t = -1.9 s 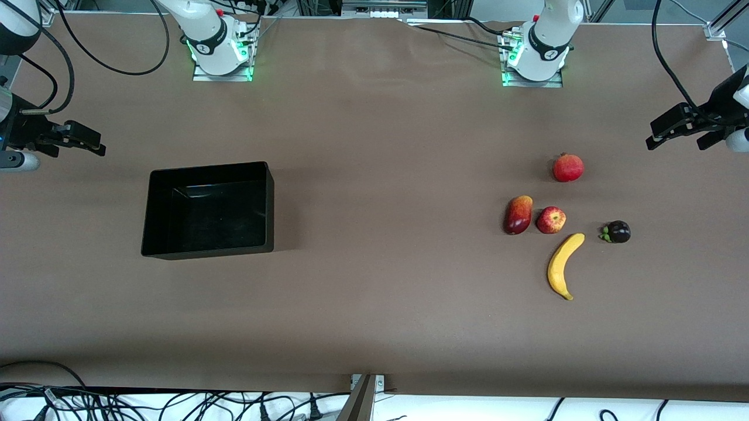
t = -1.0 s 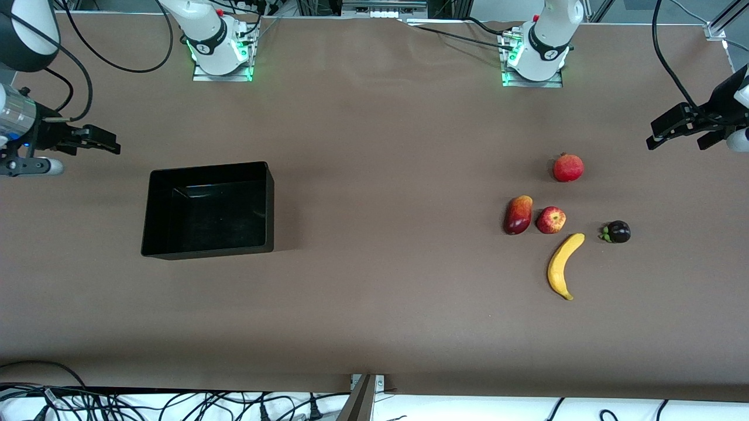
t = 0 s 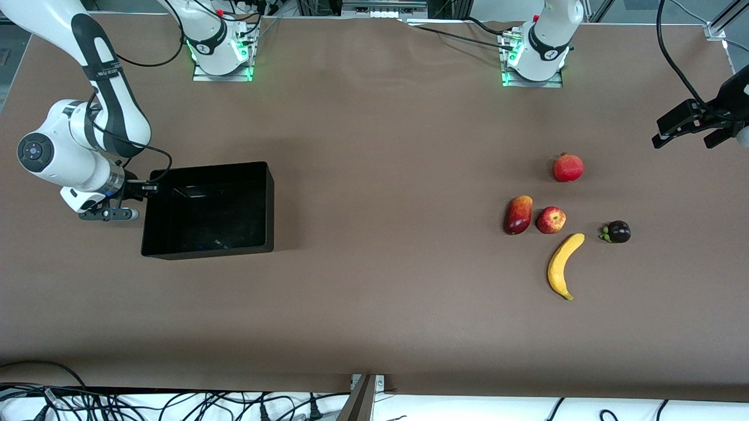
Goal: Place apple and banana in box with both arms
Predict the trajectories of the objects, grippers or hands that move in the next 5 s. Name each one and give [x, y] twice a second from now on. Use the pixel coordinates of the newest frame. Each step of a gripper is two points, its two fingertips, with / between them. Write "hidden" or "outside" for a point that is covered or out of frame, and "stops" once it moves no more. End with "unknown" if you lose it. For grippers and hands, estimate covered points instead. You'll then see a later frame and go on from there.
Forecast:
black box: [208, 210] [213, 215] [255, 216] [362, 211] [406, 209] [426, 208] [440, 208] stops
robot's left gripper: [655, 144]/[704, 144] [656, 144]/[704, 144] [656, 144]/[704, 144] [656, 144]/[704, 144] [656, 143]/[704, 143] [647, 147]/[694, 148] [622, 174]/[665, 175] [582, 205]/[618, 207] [541, 206]/[573, 210] [544, 209]/[573, 226] [540, 207]/[564, 228]
robot's right gripper: [141, 197]/[165, 197] [154, 199]/[156, 199] [188, 200]/[190, 200] [304, 193]/[305, 193] [374, 190]/[376, 190] [378, 195]/[386, 194] [322, 194]/[356, 192] [157, 191]/[196, 192] [58, 159]/[103, 164] [29, 148]/[73, 153] [47, 147]/[91, 150]

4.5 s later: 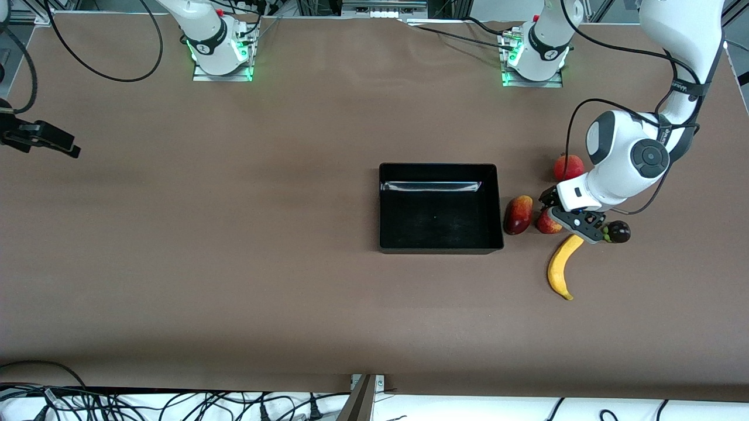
red-yellow apple: [551, 220] [551, 221] [551, 221] [549, 221] [457, 194] [412, 187] hidden hidden [403, 192] stops
robot's left gripper: [544, 210]/[573, 227] [539, 206]/[564, 227] [536, 204]/[559, 224] [543, 213]/[561, 228] [443, 180]/[463, 192] [401, 183]/[420, 192] [395, 186]/[415, 195] [430, 193]/[460, 203] [537, 213]/[565, 232] [545, 236]/[569, 257] [550, 239]/[575, 261]
robot's right gripper: [32, 148]/[76, 153] [48, 147]/[93, 150] [56, 142]/[99, 144] [54, 141]/[98, 144] [56, 142]/[100, 144] [60, 142]/[105, 144] stops

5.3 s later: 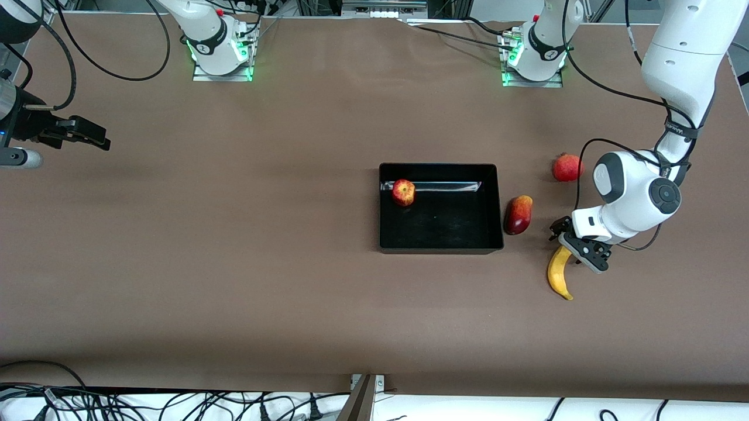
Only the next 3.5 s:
yellow banana: [563, 265] [521, 241] [480, 217] [439, 193] [442, 193] [444, 201] [448, 209] [450, 204]
robot's left gripper: [553, 240]/[577, 261] [560, 251]/[570, 260] [520, 226]/[528, 236] [445, 172]/[451, 182] [448, 174]/[454, 184] [447, 183]/[452, 192] [451, 188]/[459, 201] [487, 181]/[511, 208]

